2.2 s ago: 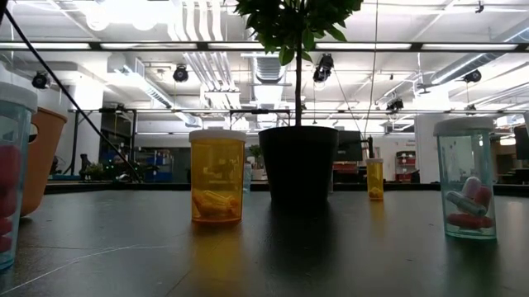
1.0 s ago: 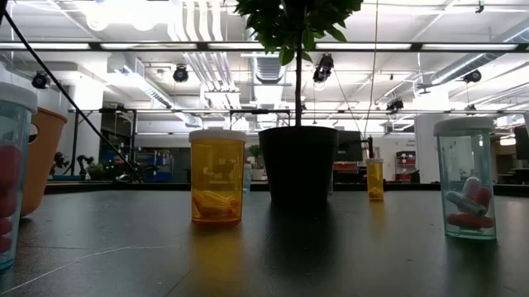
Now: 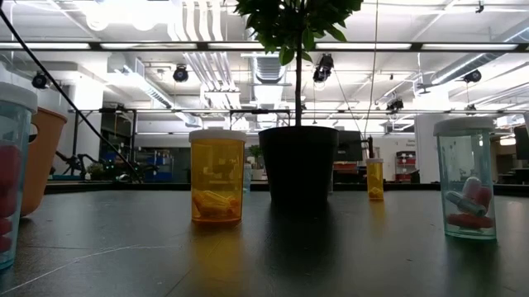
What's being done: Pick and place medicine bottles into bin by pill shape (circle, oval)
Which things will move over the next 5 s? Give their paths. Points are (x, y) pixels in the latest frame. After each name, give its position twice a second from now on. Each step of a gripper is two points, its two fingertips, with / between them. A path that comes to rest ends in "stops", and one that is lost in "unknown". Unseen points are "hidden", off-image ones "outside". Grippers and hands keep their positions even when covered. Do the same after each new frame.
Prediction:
large amber pill bottle: (217, 175) (217, 175) (217, 175) (217, 175) (217, 175) (217, 175) (217, 175) (217, 175) (217, 175) (218, 176) (227, 163)
left gripper: outside outside outside outside outside outside outside outside (222, 143)/(226, 135) (220, 145)/(225, 140) (230, 132)/(233, 129)

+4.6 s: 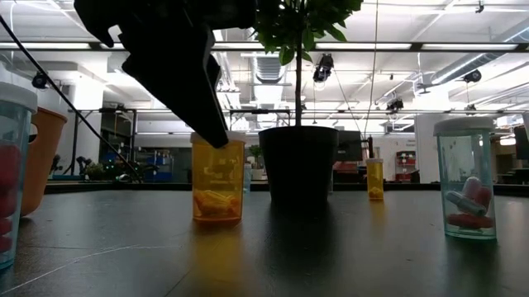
large amber pill bottle: (218, 176) (229, 159) (303, 40) hidden hidden hidden hidden (364, 184) stops
small amber pill bottle: (375, 179) (375, 179) (375, 179) (375, 179) (377, 179) (381, 179) (386, 179) stops
left gripper: (220, 146)/(224, 141) (232, 129)/(235, 126) (297, 2)/(292, 12) outside outside outside outside outside outside outside outside
right gripper: outside outside outside outside outside outside outside (416, 111)/(410, 105) (395, 130)/(391, 127) (386, 153)/(384, 150) (382, 167)/(381, 164)

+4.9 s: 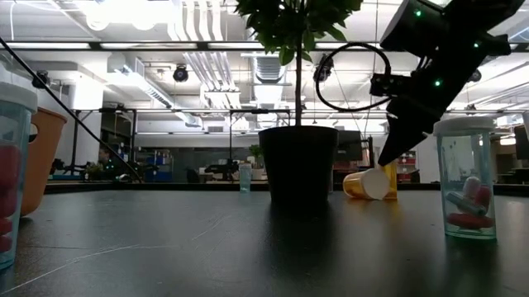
small amber pill bottle: (388, 179) (388, 179) (395, 161) (413, 72) hidden hidden hidden hidden hidden (5, 30) hidden
right gripper: (382, 166)/(381, 163) (382, 169)/(382, 167) (391, 151)/(390, 149) outside outside outside outside outside outside outside outside

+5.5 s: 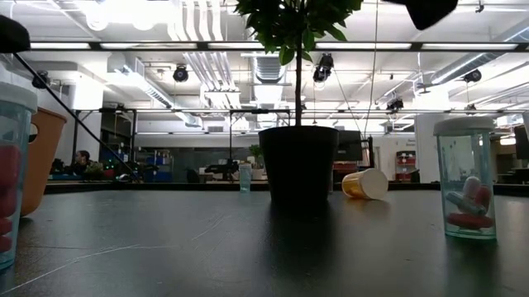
teal bottle with capsules: (467, 178) (467, 178) (467, 178) (467, 178) (467, 178) (467, 178) (467, 178) (466, 178) (465, 178) (506, 58) hidden
right gripper: outside outside outside outside (506, 23)/(422, 67) (493, 82)/(419, 107) (496, 126)/(422, 139) (484, 141)/(427, 147) (469, 141)/(432, 145) outside outside

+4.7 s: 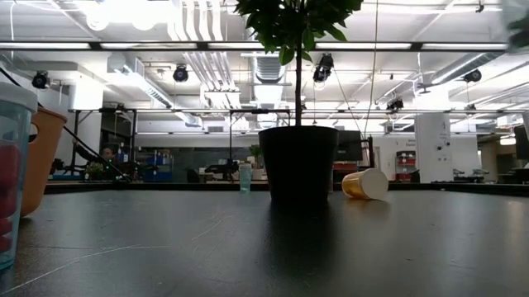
right gripper: outside outside outside outside outside outside (429, 110)/(420, 107) (407, 143)/(395, 141) (393, 156)/(381, 153) (383, 163)/(370, 158) (394, 180)/(363, 179)

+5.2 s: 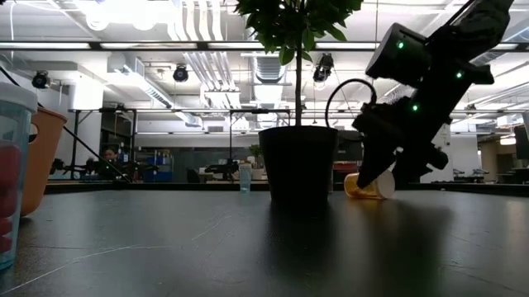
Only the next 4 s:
large amber pill bottle: (369, 185) (386, 170) (427, 125) (527, 54) hidden hidden hidden hidden hidden
right gripper: (398, 186)/(360, 187) (411, 171)/(379, 177) (455, 118)/(431, 126) outside outside outside outside outside outside

